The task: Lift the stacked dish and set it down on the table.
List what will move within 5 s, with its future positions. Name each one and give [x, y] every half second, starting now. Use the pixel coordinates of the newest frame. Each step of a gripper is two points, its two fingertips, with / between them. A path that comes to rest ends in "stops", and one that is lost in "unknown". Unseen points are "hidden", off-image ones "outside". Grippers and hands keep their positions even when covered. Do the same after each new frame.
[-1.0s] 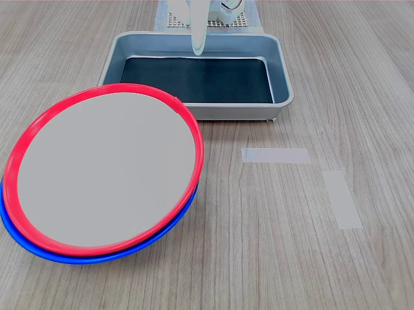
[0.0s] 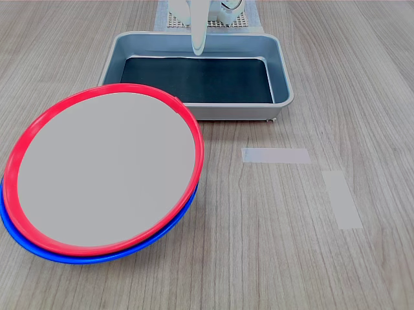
red-rimmed white dish: [104, 170] [104, 170] [104, 170] [104, 171] [103, 173] [107, 151] [219, 152] [299, 182] [299, 189] stops
white robot gripper: [197, 50]/[198, 54] [214, 56]/[211, 60] [166, 38]/[166, 41] [143, 69]/[149, 67] [121, 100]/[132, 93] [122, 84]/[132, 78] [200, 83]/[196, 76] [262, 121]/[249, 112] [255, 123]/[239, 113] [237, 64]/[221, 55] [211, 55]/[205, 55]

